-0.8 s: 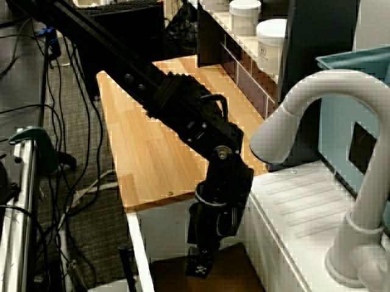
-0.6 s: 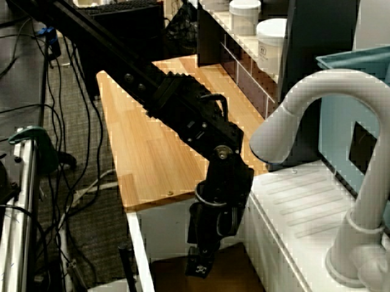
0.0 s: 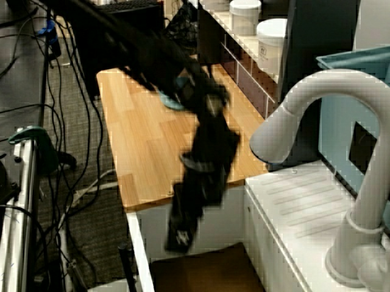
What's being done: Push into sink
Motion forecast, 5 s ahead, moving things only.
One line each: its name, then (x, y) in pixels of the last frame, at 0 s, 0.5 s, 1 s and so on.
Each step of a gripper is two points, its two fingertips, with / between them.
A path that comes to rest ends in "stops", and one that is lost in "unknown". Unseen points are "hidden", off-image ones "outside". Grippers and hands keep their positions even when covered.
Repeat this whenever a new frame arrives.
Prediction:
light blue bowl: (179, 94) (179, 94) (179, 94) (179, 94) (179, 94) (179, 94) (179, 94) (184, 115) (191, 150) (203, 191) (232, 255)
black robot gripper: (177, 251)/(178, 228) (159, 178)/(156, 162) (175, 116)/(161, 106) (177, 79)/(160, 72) (180, 86)/(163, 76) (186, 99)/(169, 84) (192, 112)/(175, 93) (196, 143)/(182, 122) (199, 187)/(189, 163) (200, 231)/(193, 205) (190, 277)/(189, 251)

